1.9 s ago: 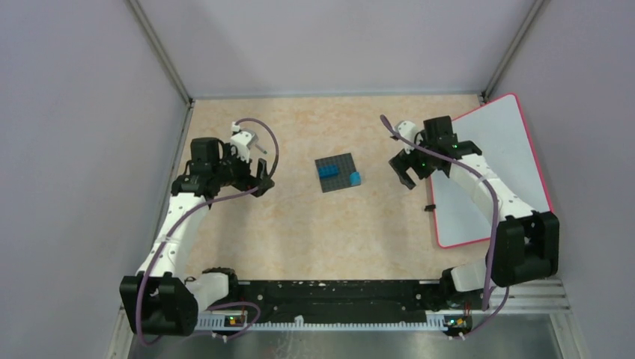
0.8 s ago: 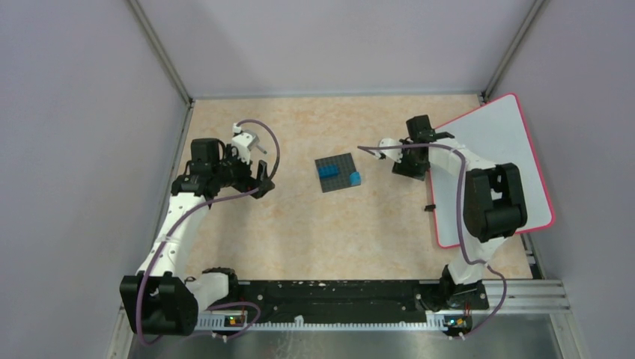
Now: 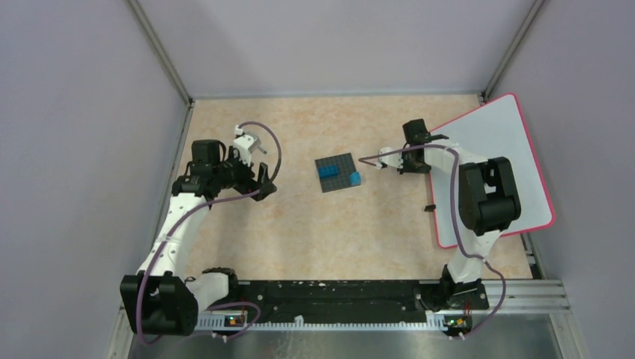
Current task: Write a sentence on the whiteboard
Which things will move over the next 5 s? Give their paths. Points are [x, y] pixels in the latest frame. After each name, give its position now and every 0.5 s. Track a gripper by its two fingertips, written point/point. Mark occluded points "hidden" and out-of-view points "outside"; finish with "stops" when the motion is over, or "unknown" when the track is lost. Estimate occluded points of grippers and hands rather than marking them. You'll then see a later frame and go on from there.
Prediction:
red-framed whiteboard: [484, 174] [472, 172] [450, 168] [437, 166] [437, 166] [437, 166] [437, 166] [437, 166] [436, 166] [435, 164] [430, 153]
robot's right gripper: [422, 170]/[423, 168] [415, 172]/[414, 171] [384, 187]/[384, 186] [375, 201]/[371, 188] [362, 188]/[374, 179] [372, 190]/[385, 190] [377, 190]/[388, 191] [375, 190]/[387, 191] [380, 191]/[386, 191] [382, 191]/[386, 191] [388, 194]/[392, 192]

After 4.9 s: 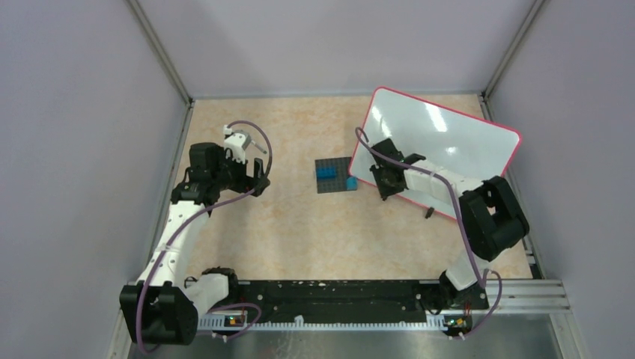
red-framed whiteboard: [432, 155] [427, 147] [428, 145] [430, 144] [427, 146] [398, 159] [370, 171] [353, 177] [348, 176] stops
robot's left gripper: [245, 173]/[269, 181] [245, 172]/[269, 181] [245, 172]/[269, 181] [245, 172]/[269, 181] [245, 172]/[269, 181] [245, 172]/[269, 181] [241, 164]/[267, 172] [240, 157]/[265, 164] [236, 150]/[261, 153] [229, 151]/[255, 149] [225, 150]/[251, 147]
robot's right gripper: [385, 193]/[390, 192] [390, 190]/[398, 188] [388, 190]/[395, 188] [391, 187]/[394, 187] [401, 197]/[405, 196] [398, 217]/[400, 215] [378, 227]/[380, 225] [361, 235]/[362, 233] [347, 243]/[354, 232] [366, 220]/[374, 210] [390, 211]/[396, 205]

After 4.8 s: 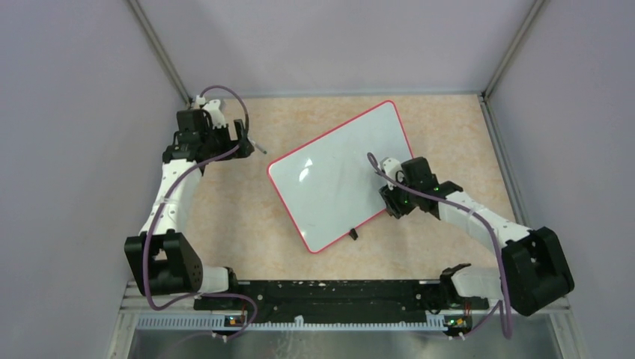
white marker pen: [254, 144] [254, 144] [254, 144] [254, 144] [254, 144] [254, 144] [250, 146] [239, 138] [218, 98] [249, 102] [263, 110]
green marker cap: hidden hidden hidden hidden hidden hidden hidden hidden hidden [242, 78] [258, 85]
robot's left gripper: [226, 150]/[252, 147] [224, 151]/[250, 147] [224, 152]/[250, 148] [227, 156]/[252, 152] [226, 151]/[249, 144] [231, 143]/[249, 136] [242, 143]/[253, 139] [244, 147]/[244, 147] [212, 85]/[212, 85] [246, 96]/[246, 96] [265, 106]/[265, 106]
robot's right gripper: [389, 209]/[396, 203] [392, 207]/[393, 207] [396, 214]/[396, 214] [390, 227]/[397, 216] [382, 216]/[396, 197] [378, 201]/[395, 183] [377, 190]/[397, 171] [368, 172]/[385, 154] [349, 126]/[364, 112] [292, 129]/[302, 119] [266, 140]/[274, 131]

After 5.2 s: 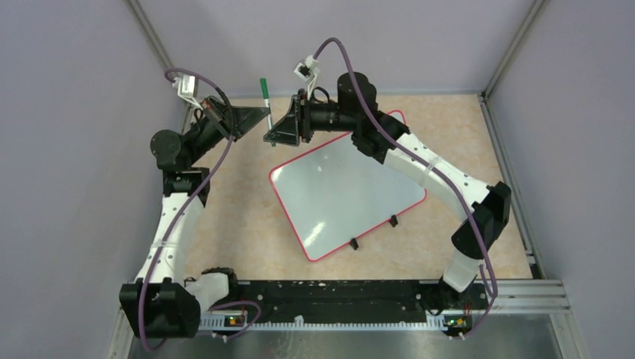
white marker pen: [268, 113] [294, 127] [331, 146] [332, 156] [319, 156] [318, 155] [319, 148] [316, 142] [321, 143] [326, 145] [329, 145]
green marker cap: [264, 88] [285, 108] [316, 135] [314, 150] hidden hidden [300, 147] [289, 142] [297, 143] [303, 145] [306, 145]
robot's left gripper: [268, 108]/[268, 108] [262, 106]/[273, 114] [283, 128]/[293, 138] [301, 145]/[305, 149] [311, 154]/[313, 156] [314, 156]/[314, 156] [304, 145]/[304, 146] [293, 143]/[293, 145] [298, 143]/[297, 145] [308, 146]/[308, 147] [310, 145]/[310, 146]
robot's right gripper: [264, 139]/[267, 135] [296, 150]/[296, 150] [343, 160]/[343, 159] [348, 163]/[348, 162] [344, 161]/[344, 161] [345, 160]/[345, 160] [350, 149]/[366, 126] [351, 154]/[363, 129] [335, 153]/[335, 145] [332, 145]/[332, 142] [325, 153]/[325, 149]

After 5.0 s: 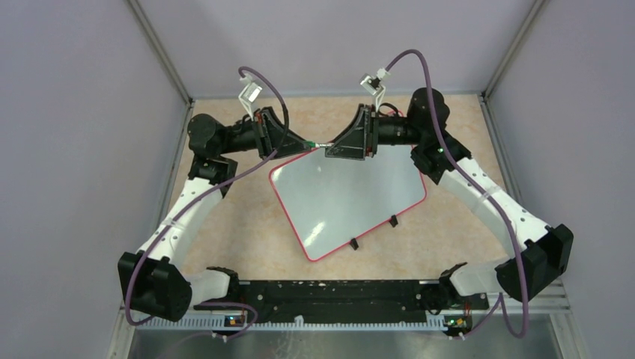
white marker pen: [329, 145] [329, 145] [329, 145] [328, 146] [333, 141] [360, 121] [375, 134] [385, 146] [386, 153] stops
green marker cap: [307, 145] [306, 144] [306, 145] [305, 146] [299, 143] [272, 131] hidden hidden hidden [239, 184] [239, 184]
robot's left gripper: [311, 145]/[310, 146] [310, 144]/[310, 145] [310, 144]/[310, 146] [310, 146]/[310, 147] [309, 146]/[309, 147] [269, 130]/[269, 130] [235, 136]/[238, 137] [231, 177]/[234, 177] [237, 185]/[241, 187] [236, 178]/[249, 182] [257, 127]/[267, 130]
robot's right gripper: [325, 153]/[325, 150] [323, 152]/[324, 151] [323, 152]/[324, 150] [322, 148]/[323, 147] [324, 145]/[324, 145] [363, 119]/[363, 118] [381, 132]/[381, 131] [386, 147]/[386, 146] [386, 153]/[387, 153] stops

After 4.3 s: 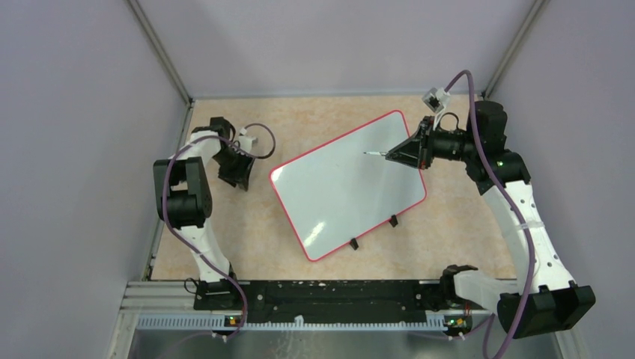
white marker pen: [387, 155] [388, 157] [388, 159] [389, 161] [389, 164] [388, 168] [386, 172] [367, 183] [345, 192] [339, 194] [335, 191]
robot's left gripper: [236, 185]/[247, 189] [246, 145]/[259, 149] [284, 124]/[288, 126] [311, 147]/[314, 149] [322, 161]/[323, 162] [327, 164]/[327, 165] [327, 163]/[331, 167] [274, 137]/[285, 144] [271, 152]/[282, 163] [282, 163]/[287, 169] [302, 170]/[303, 171]
robot's right gripper: [387, 154]/[387, 154] [387, 154]/[387, 154] [388, 160]/[388, 159] [388, 161]/[388, 160] [388, 163]/[388, 162] [387, 167]/[388, 167] [386, 172]/[386, 171] [371, 183]/[371, 183] [343, 192]/[344, 191] [337, 194]/[337, 193] [330, 193]/[330, 193]

